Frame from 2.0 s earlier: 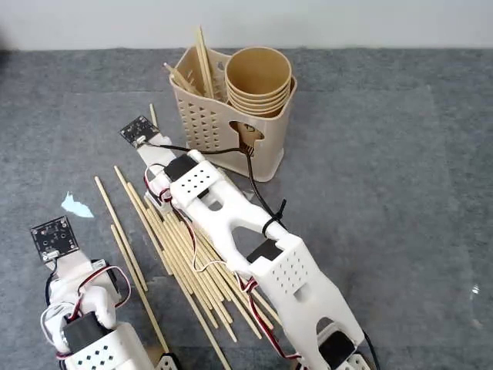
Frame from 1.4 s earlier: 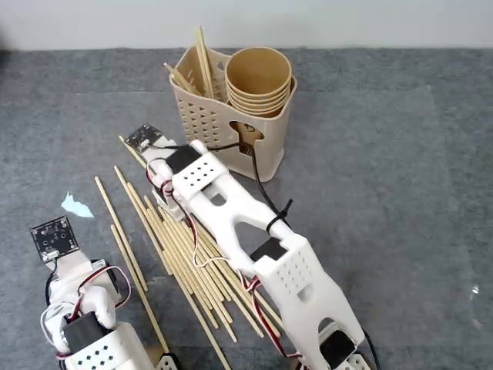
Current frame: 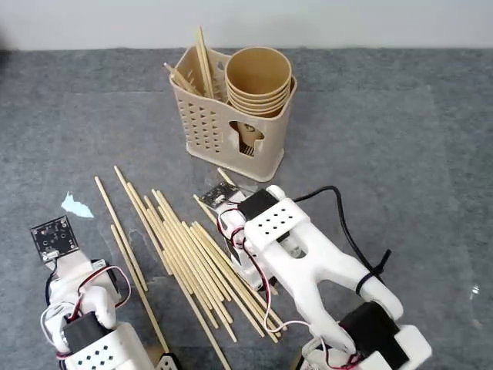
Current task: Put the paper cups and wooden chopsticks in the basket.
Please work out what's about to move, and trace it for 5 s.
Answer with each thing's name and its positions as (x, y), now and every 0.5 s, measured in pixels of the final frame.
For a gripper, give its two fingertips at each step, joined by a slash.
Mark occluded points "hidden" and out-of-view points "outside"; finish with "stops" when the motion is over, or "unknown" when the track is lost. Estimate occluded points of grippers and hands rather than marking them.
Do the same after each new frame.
wooden chopstick: (236, 245) (225, 253) (222, 257) (229, 255) (230, 251) (222, 239) (205, 153) (188, 66) (188, 80) (189, 93) (188, 93)
wooden chopstick: (240, 276) (240, 276) (239, 276) (243, 274) (243, 268) (244, 261) (219, 169) (194, 77) (195, 82) (196, 87) (195, 87)
wooden chopstick: (236, 281) (236, 281) (237, 279) (240, 275) (242, 275) stops
right gripper: (245, 262)/(251, 257) (229, 262)/(241, 253) (217, 259)/(233, 247) (220, 254)/(234, 244) (226, 250)/(233, 245) (220, 236)/(227, 231) (202, 153)/(211, 149) (183, 71)/(194, 66) (187, 61)/(202, 59) (190, 51)/(210, 52) (205, 120)/(224, 117)

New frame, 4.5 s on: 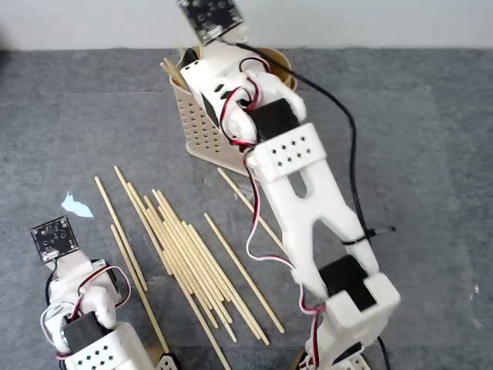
wooden chopstick: (260, 219) (260, 219) (260, 219) (260, 219) (255, 221) (244, 238) (233, 250) (222, 251) (210, 253) stops
wooden chopstick: (244, 273) (244, 273) (244, 273) (244, 273) (244, 273) (244, 273) (240, 272) (233, 271) (226, 270) (227, 270) (231, 270)
wooden chopstick: (229, 284) (229, 284) (229, 284) (229, 284) (229, 284) (229, 284) (229, 284) (229, 284) (229, 284) (233, 282) (238, 279)
right gripper: (190, 51)/(210, 52) (205, 120)/(224, 117) (220, 189)/(239, 182) (237, 229)/(255, 220) (246, 225)/(258, 218) (239, 239)/(247, 234) (228, 253)/(238, 246) (218, 259)/(232, 250) (209, 264)/(225, 253) (210, 263)/(226, 252) (213, 259)/(228, 249)

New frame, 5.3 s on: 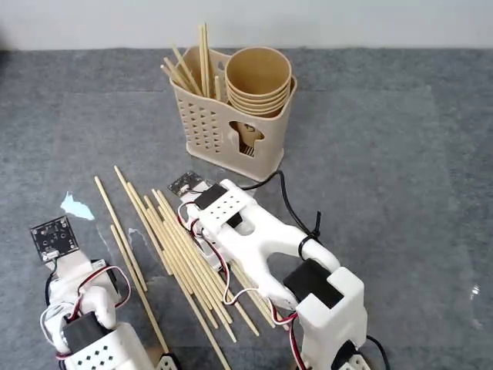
wooden chopstick: (216, 251) (214, 251) (198, 211) (179, 162) (174, 54) (190, 26) (197, 70) (196, 82) stops
wooden chopstick: (233, 271) (231, 270) (212, 228) (189, 175) (181, 65) (194, 36) (194, 79) (192, 91) stops
wooden chopstick: (241, 277) (239, 277) (219, 235) (195, 182) (184, 70) (196, 41) (196, 75) (194, 85) stops
right gripper: (215, 257)/(230, 247) (216, 261)/(224, 255) (205, 226)/(213, 221) (191, 183)/(199, 177) (174, 63)/(187, 60) (186, 26)/(197, 25) (194, 43)/(214, 43) (199, 113)/(221, 106) (212, 199)/(231, 188) (211, 242)/(228, 230) (194, 256)/(210, 244)

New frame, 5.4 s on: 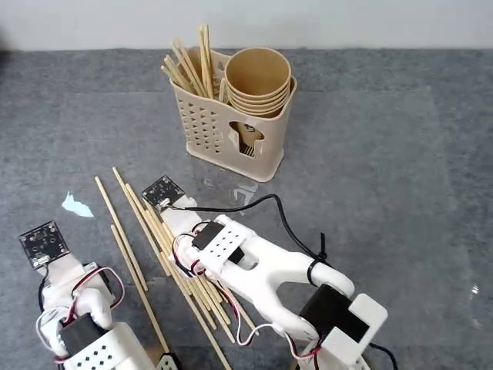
wooden chopstick: (220, 277) (218, 281) (218, 281) (219, 282) (219, 283) (220, 284) (226, 278) (233, 255) (233, 207) (221, 145) (215, 91)
wooden chopstick: (193, 247) (193, 247) (194, 247) (196, 246) (198, 246) (200, 246) (198, 248) (198, 215) (192, 150) (192, 88) (198, 51)
wooden chopstick: (183, 248) (186, 248) (192, 247) (192, 247) (193, 247) (196, 248) (203, 245) (209, 222) (206, 168) (193, 103) (189, 52)
wooden chopstick: (142, 221) (131, 227) stops
right gripper: (183, 263)/(200, 251) (186, 261)/(202, 249) (193, 254)/(208, 243) (192, 256)/(207, 246) (191, 259)/(205, 249) (193, 259)/(204, 252) (199, 252)/(205, 247) (206, 225)/(213, 220) (204, 172)/(213, 166) (195, 109)/(205, 103) (191, 57)/(203, 52)

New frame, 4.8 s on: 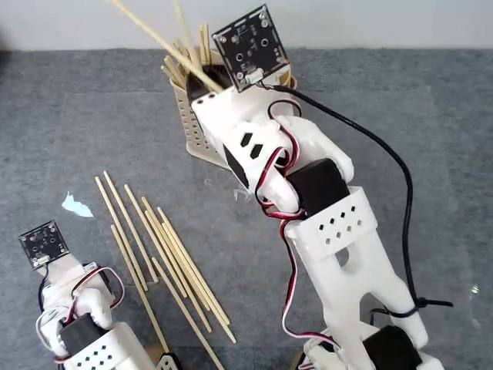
wooden chopstick: (216, 105) (214, 70) (211, 47) (208, 71) (207, 74) stops
wooden chopstick: (196, 59) (202, 39) (209, 31) (222, 76) (224, 80) stops
wooden chopstick: (189, 66) (189, 32) (191, 11) (192, 35) (192, 77) (193, 94) (193, 93) (185, 82) (173, 65) (192, 48) (196, 50)
right gripper: (193, 72)/(205, 67) (189, 33)/(200, 30) (186, 9)/(199, 6) (196, 41)/(216, 29) (212, 88)/(235, 75) (199, 126)/(223, 117) (185, 138)/(202, 135) (183, 124)/(193, 122) (179, 102)/(187, 99) (191, 60)/(199, 58) (190, 47)/(197, 43)

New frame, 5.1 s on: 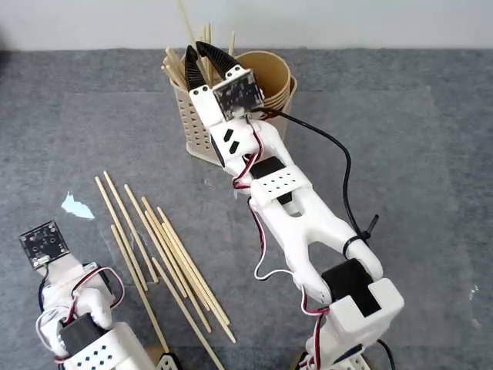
wooden chopstick: (196, 51) (209, 77) (208, 80) stops
wooden chopstick: (176, 254) (176, 254) (176, 254) (176, 254) (176, 254) (176, 253) (179, 249) (180, 237) (172, 194) (163, 151) (158, 125)
wooden chopstick: (193, 266) (193, 266) (193, 266) (193, 266) (193, 266) (194, 266) (194, 264) (193, 253) (182, 208) (171, 163) (164, 136)
right gripper: (190, 45)/(196, 42) (194, 58)/(214, 45) (197, 125)/(217, 113) (200, 193)/(220, 180) (190, 232)/(207, 219) (182, 262)/(196, 249) (185, 257)/(197, 247) (186, 245)/(195, 238) (177, 206)/(186, 200) (167, 167)/(176, 161) (162, 143)/(170, 138)

